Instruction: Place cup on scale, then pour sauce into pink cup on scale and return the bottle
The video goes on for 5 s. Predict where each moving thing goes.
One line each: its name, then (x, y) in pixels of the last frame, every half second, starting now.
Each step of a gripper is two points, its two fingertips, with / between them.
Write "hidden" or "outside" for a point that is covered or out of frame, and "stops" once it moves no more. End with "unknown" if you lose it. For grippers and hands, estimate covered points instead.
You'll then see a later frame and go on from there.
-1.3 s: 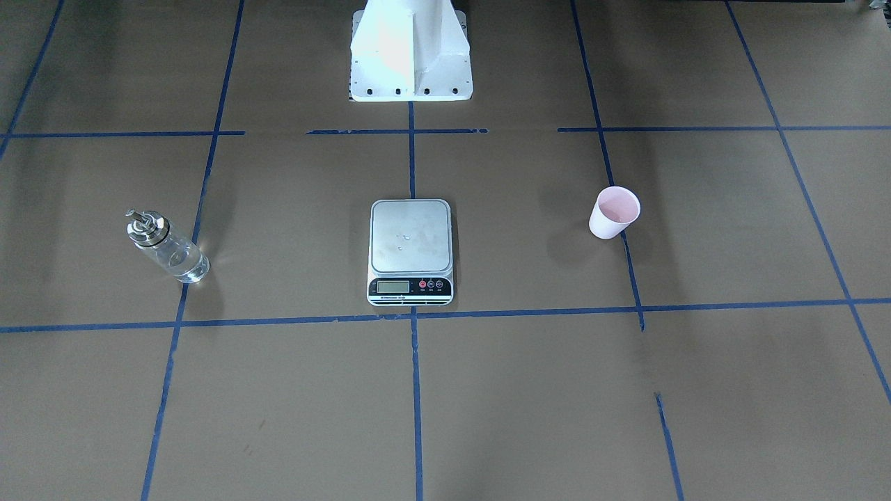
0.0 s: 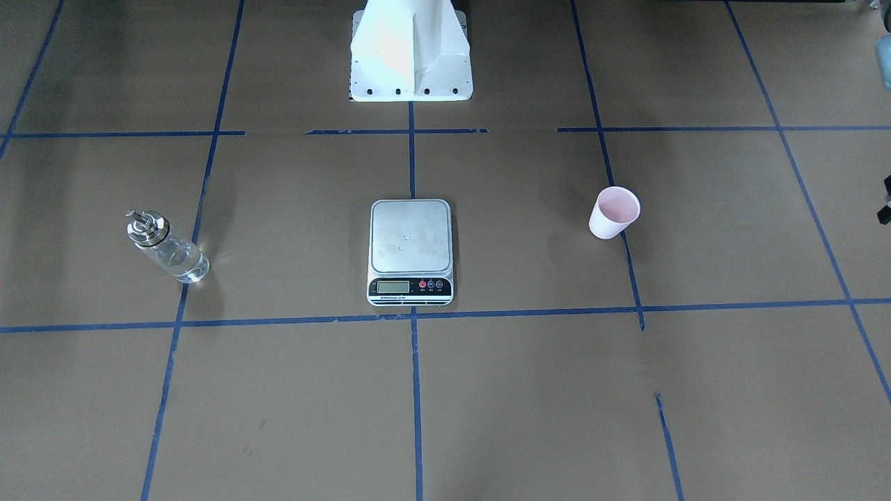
robot's left gripper: outside/(884, 220) (862, 224)/(799, 203) (737, 206)/(685, 198) (695, 207)/(645, 205) (683, 208)/(635, 208) (669, 205)/(622, 204) (667, 209)/(620, 209) (661, 208)/(615, 207) (656, 206)/(610, 204) (641, 205)/(614, 204) (624, 198)/(621, 198)

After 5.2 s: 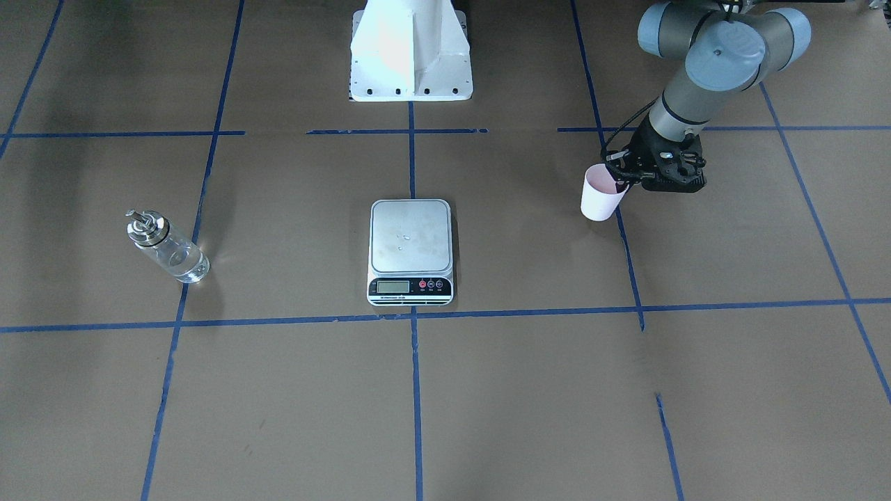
pink cup: (604, 192) (565, 184) (526, 176) (487, 174) (451, 192) (415, 211) (406, 217) (408, 218) stops
robot's left gripper: (622, 190)/(620, 189) (603, 166)/(601, 166) (561, 153)/(559, 154) (503, 163)/(502, 164) (447, 194)/(445, 194) (419, 204)/(417, 205) (425, 203)/(423, 204) (425, 203)/(423, 204) (430, 205)/(427, 206) (444, 195)/(414, 209) (465, 174)/(419, 191)

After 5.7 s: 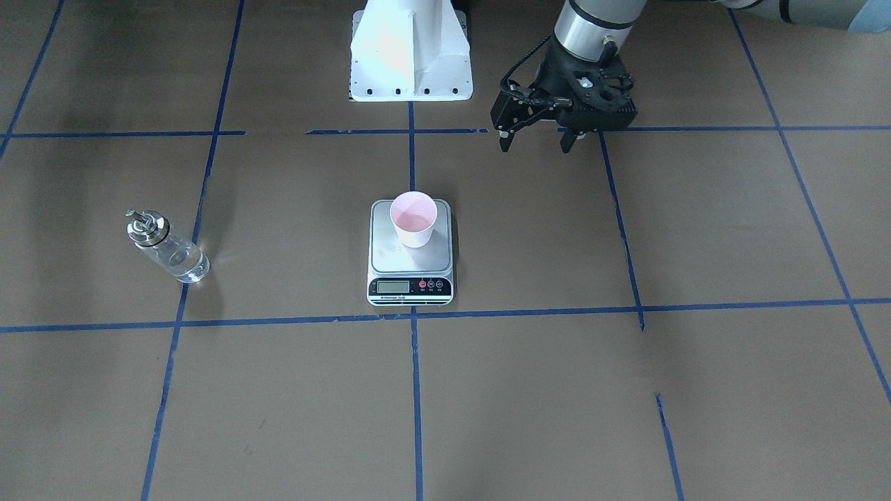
robot's left gripper: (561, 149)/(505, 148) (691, 193)/(625, 183) (797, 220)/(724, 212) (819, 227)/(745, 219) (837, 222)/(767, 218) (847, 226)/(778, 219) (848, 225)/(779, 218) stops
robot's right gripper: outside outside outside (87, 156)/(20, 157) (141, 128)/(78, 128) (150, 137)/(91, 137) (171, 141)/(114, 140) (181, 151)/(124, 151) (193, 172)/(137, 173) (191, 191)/(138, 194) (198, 197)/(145, 200)

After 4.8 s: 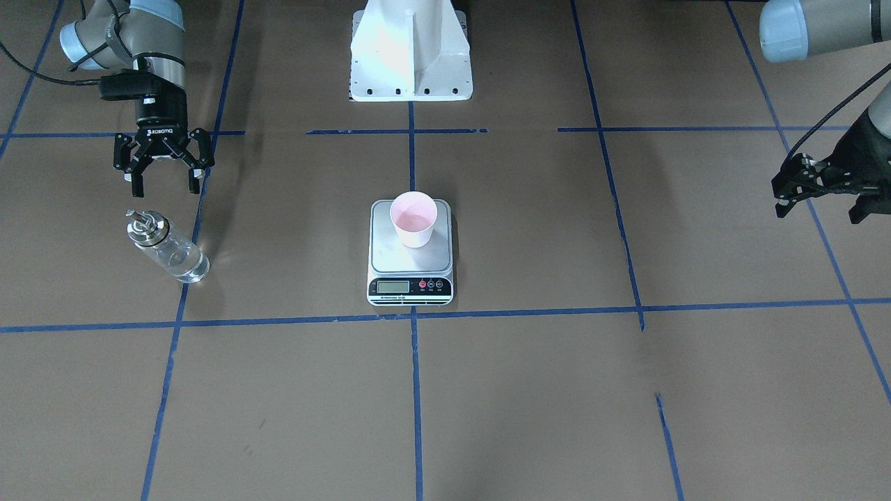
robot's right gripper: (193, 195)/(141, 198) (205, 200)/(152, 204) (212, 205)/(159, 208) (197, 216)/(143, 217) (198, 235)/(143, 234) (190, 246)/(134, 244) (190, 251)/(135, 249) (194, 257)/(138, 255) (198, 260)/(143, 257) stops

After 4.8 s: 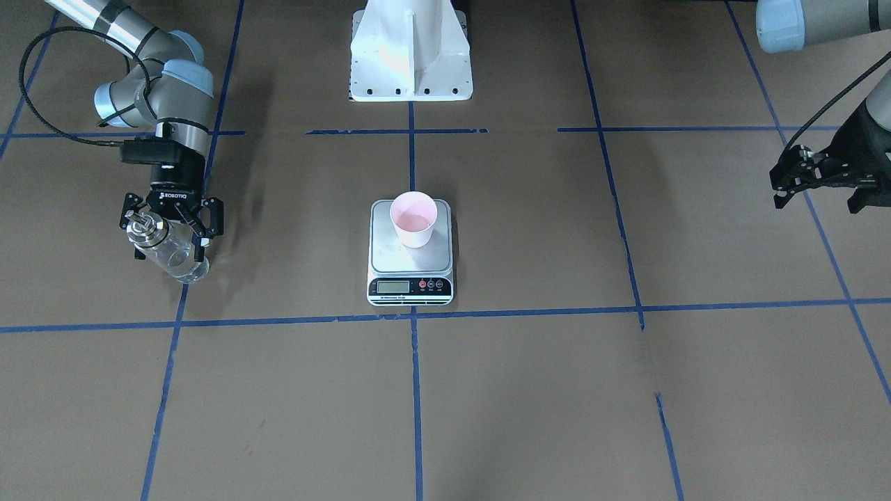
clear glass bottle with metal spout: (168, 248) (170, 241) (172, 234) (174, 227) (175, 224) (175, 221) (204, 224) (234, 227) (259, 226) (278, 222) (282, 219)
robot's right gripper: (197, 262)/(143, 260) (187, 268)/(148, 266) (187, 263)/(146, 265) (199, 248)/(154, 253) (201, 234)/(151, 238) (202, 243)/(153, 243) (240, 244)/(193, 240) (260, 248)/(218, 240) (281, 249)/(243, 237) (301, 244)/(263, 233) (299, 242)/(267, 228)

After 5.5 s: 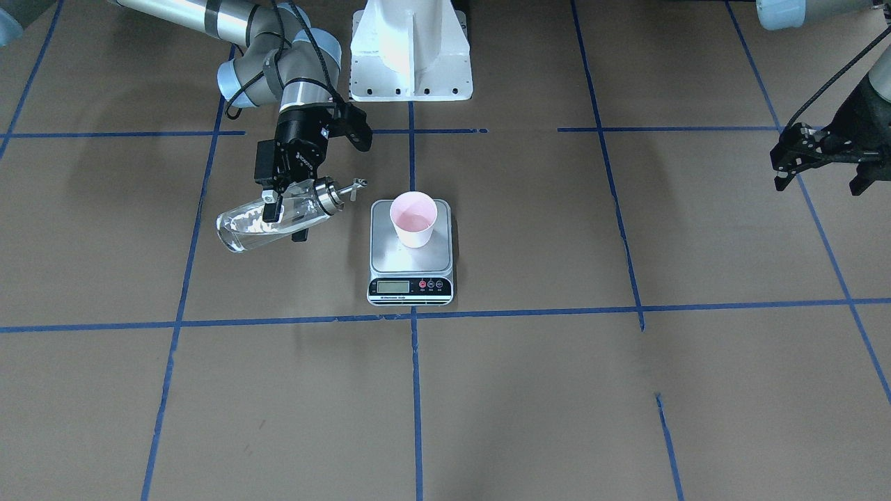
clear glass bottle with metal spout: (281, 216) (283, 215) (286, 213) (289, 211) (295, 209) (301, 206) stops
robot's left gripper: (850, 190)/(780, 185) (850, 190)/(781, 185) (850, 190)/(781, 186) (851, 190)/(781, 186) (853, 190)/(784, 184) (868, 188)/(798, 180) (877, 185)/(807, 177) stops
robot's right gripper: (298, 239)/(273, 222) (299, 239)/(278, 220) (299, 238)/(281, 219) (302, 237)/(288, 216) (304, 238)/(292, 215) (309, 233)/(301, 208) stops

